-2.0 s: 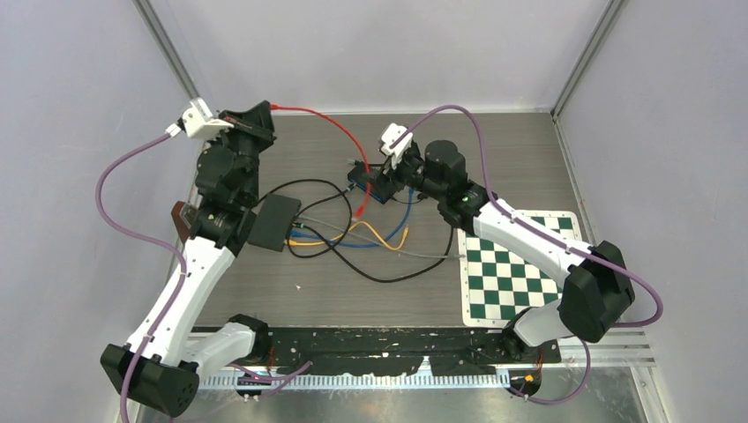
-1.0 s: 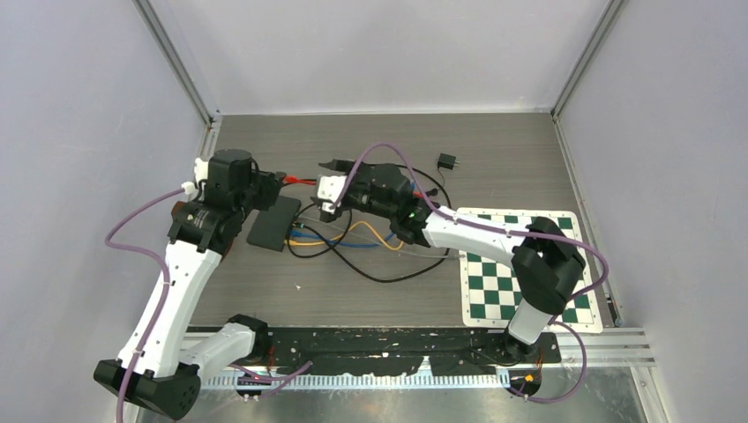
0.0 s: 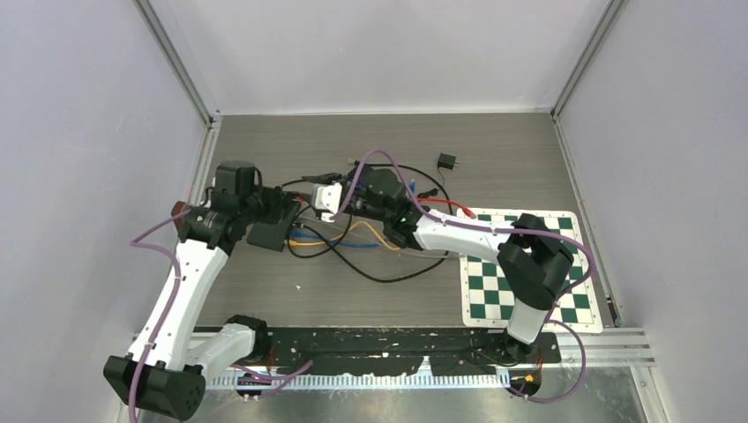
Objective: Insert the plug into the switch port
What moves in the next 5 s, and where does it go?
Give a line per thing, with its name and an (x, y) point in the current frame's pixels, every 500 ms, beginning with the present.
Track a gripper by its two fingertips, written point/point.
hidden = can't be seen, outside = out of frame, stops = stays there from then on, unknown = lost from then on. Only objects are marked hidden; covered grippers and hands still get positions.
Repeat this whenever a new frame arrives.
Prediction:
red ethernet cable: (388, 197) (386, 196) (390, 200) (402, 211) (427, 225) (439, 229) (439, 228) (429, 214) (438, 199) (443, 222) (433, 219)
robot's left gripper: (296, 198)/(296, 195) (295, 197)/(296, 194) (296, 196)/(296, 193) (286, 180)/(298, 160) (316, 162)/(330, 153) (333, 159)/(344, 152) (337, 171)/(348, 164) (340, 187)/(350, 180) (330, 168)/(342, 161) (333, 172)/(345, 166) (333, 177)/(345, 172)
robot's right gripper: (299, 194)/(302, 178) (304, 209)/(305, 193) (305, 198)/(305, 195) (341, 177)/(343, 175) (384, 177)/(386, 176) (401, 187)/(404, 187) (393, 188)/(395, 188) (373, 164)/(375, 164) (394, 158)/(396, 158) (396, 185)/(399, 186) (383, 181)/(385, 181)

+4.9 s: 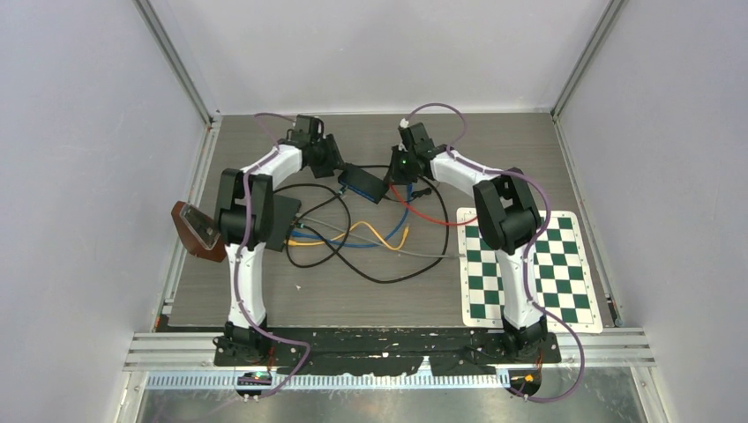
red ethernet cable: (435, 221) (428, 213) (428, 210) (436, 231) (437, 241) (436, 240) (437, 236) stops
robot's left gripper: (335, 174)/(346, 168) (333, 185)/(343, 179) (330, 184)/(341, 177) (340, 149)/(349, 144) (345, 173)/(354, 170) (339, 176)/(347, 173) (337, 181)/(345, 178) stops
robot's right gripper: (386, 183)/(388, 183) (378, 168)/(380, 169) (390, 161)/(393, 161) (380, 196)/(382, 195) (371, 209)/(374, 208) (378, 204)/(380, 203) (379, 199)/(381, 199) (377, 201)/(379, 200) (371, 204)/(373, 202) stops

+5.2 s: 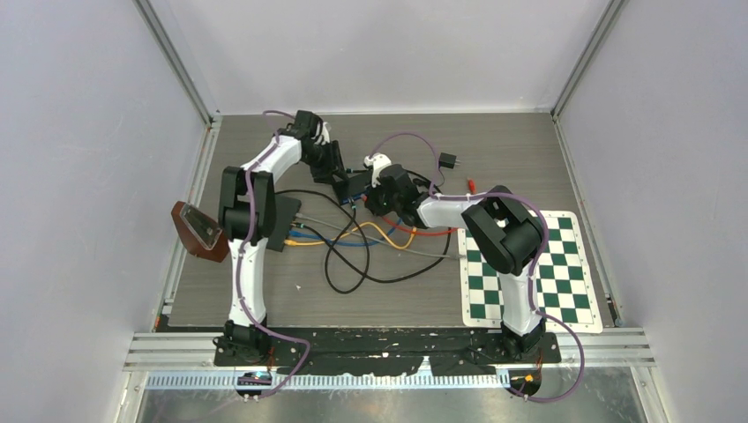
small black switch with blue ports: (356, 186) (356, 187) (356, 190) (353, 192) (351, 193) (348, 193) (347, 192) (350, 196) (352, 201) stops
robot's left gripper: (337, 183)/(348, 179) (341, 184)/(350, 181) (343, 188)/(350, 185) (343, 188)/(348, 187) (342, 188)/(347, 188) (336, 189)/(344, 187) (340, 186)/(348, 183) (345, 189)/(351, 189) (347, 196)/(352, 197) stops
robot's right gripper: (368, 204)/(370, 203) (367, 205)/(369, 204) (367, 206)/(369, 205) (365, 208)/(367, 207) (367, 209)/(369, 208) (366, 207)/(367, 206) (365, 205)/(367, 204) (368, 209)/(370, 207) (370, 214)/(371, 213) stops

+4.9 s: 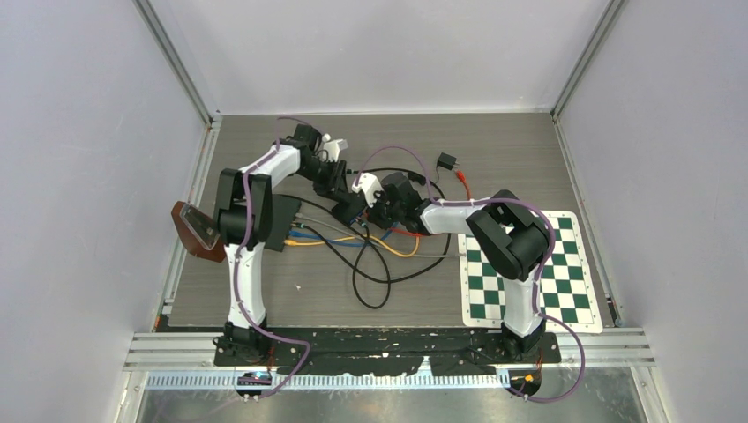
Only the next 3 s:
red ethernet cable: (435, 233) (435, 233) (433, 235) (433, 238) (433, 239) (433, 233) (432, 215)
small black switch with blue ports: (351, 207) (353, 206) (354, 206) (356, 204) (362, 198) (363, 191) (362, 176)
black ethernet cable: (367, 244) (366, 244) (366, 244) (365, 244) (364, 242) (362, 238) (358, 227)
yellow ethernet cable: (361, 240) (361, 240) (361, 239) (361, 238) (361, 235) (361, 232) (359, 222)
robot's left gripper: (346, 201)/(352, 201) (352, 199)/(357, 201) (354, 199)/(358, 201) (350, 192)/(355, 193) (339, 184)/(345, 183) (343, 190)/(349, 188) (324, 182)/(332, 180)
robot's right gripper: (369, 218)/(371, 216) (370, 218)/(372, 216) (372, 217)/(373, 216) (370, 215)/(374, 212) (374, 215)/(385, 204) (378, 217)/(386, 210) (375, 199)/(377, 197)

